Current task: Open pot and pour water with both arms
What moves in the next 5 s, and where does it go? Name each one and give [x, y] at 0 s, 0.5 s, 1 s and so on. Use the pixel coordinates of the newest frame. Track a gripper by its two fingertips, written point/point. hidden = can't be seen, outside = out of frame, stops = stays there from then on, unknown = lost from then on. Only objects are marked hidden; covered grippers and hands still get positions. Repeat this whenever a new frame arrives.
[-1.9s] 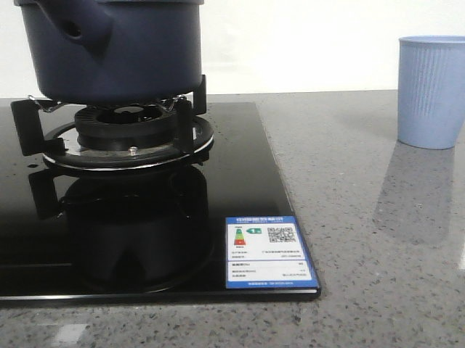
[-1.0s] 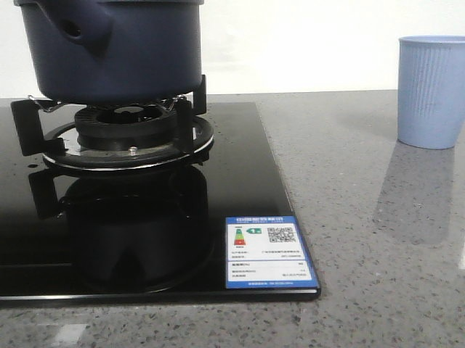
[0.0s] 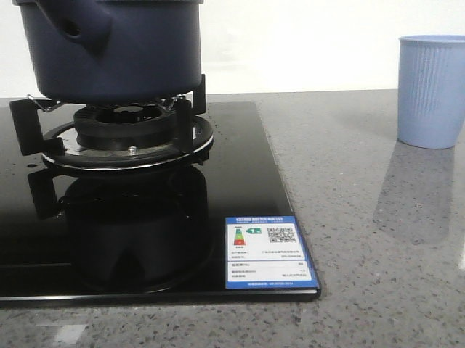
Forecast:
black robot gripper: outside outside outside outside outside outside outside outside outside [406, 90]/[464, 83] [394, 99]/[464, 92]

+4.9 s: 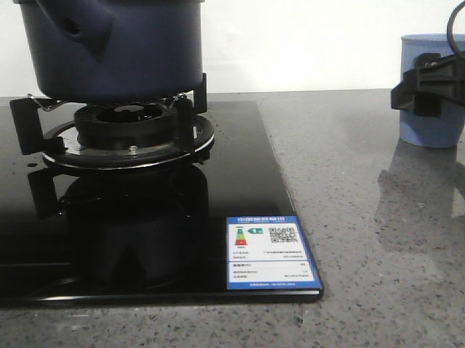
light blue ribbed cup: [436, 91] [440, 89] [409, 25] [316, 2] [255, 0] [225, 0] hidden hidden hidden hidden hidden
black robot gripper: [393, 99]/[464, 92] [396, 100]/[460, 94] [364, 33]/[430, 30] outside outside outside outside outside outside outside outside

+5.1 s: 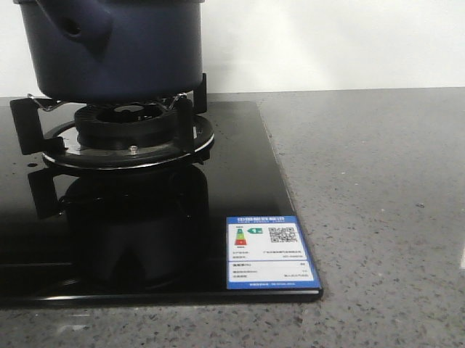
light blue ribbed cup: hidden hidden [455, 29] [416, 80] [413, 84] [412, 89] stops
black robot gripper: outside outside [425, 33]/[458, 32] [376, 92]/[431, 88] [373, 97]/[430, 91] [373, 97]/[439, 90] [400, 94]/[464, 87] outside outside outside outside

